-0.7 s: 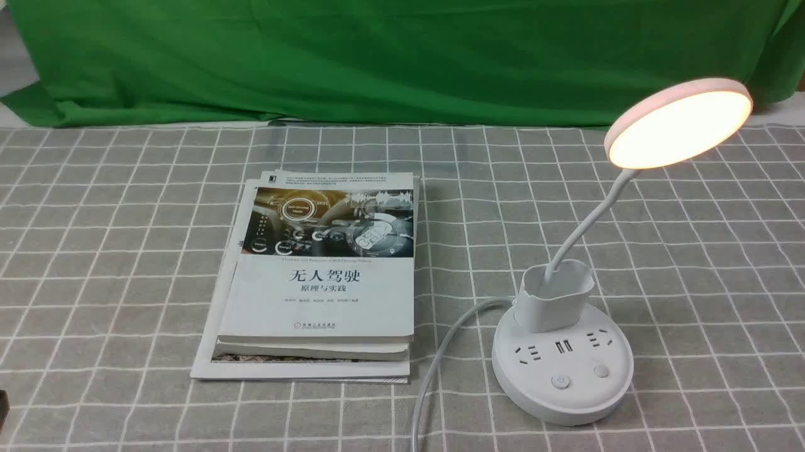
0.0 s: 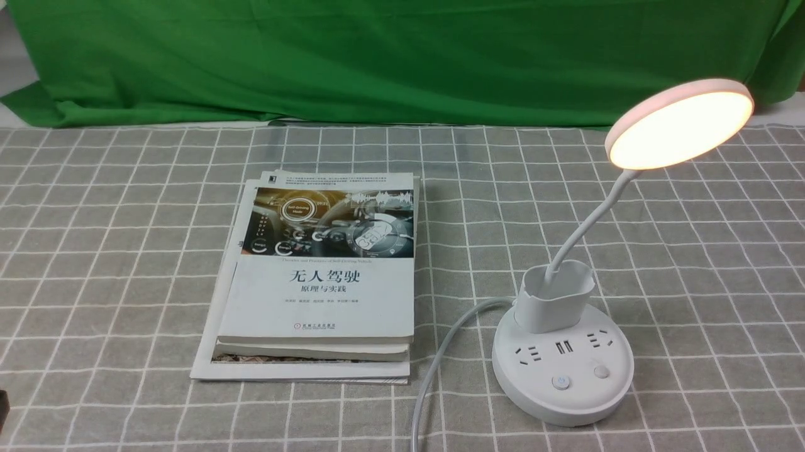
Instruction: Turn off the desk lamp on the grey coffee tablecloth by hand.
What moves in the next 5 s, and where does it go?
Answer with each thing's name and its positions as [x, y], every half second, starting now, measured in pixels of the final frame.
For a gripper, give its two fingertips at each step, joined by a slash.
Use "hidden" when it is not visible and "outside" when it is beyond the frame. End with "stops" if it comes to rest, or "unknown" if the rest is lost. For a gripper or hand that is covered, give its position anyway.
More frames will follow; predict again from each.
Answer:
robot's right gripper: outside outside outside [703, 356]/[709, 356] [603, 362]/[608, 361] [599, 366]/[604, 365] [598, 370]/[603, 369] [605, 351]/[610, 350] [624, 344]/[629, 344] outside outside

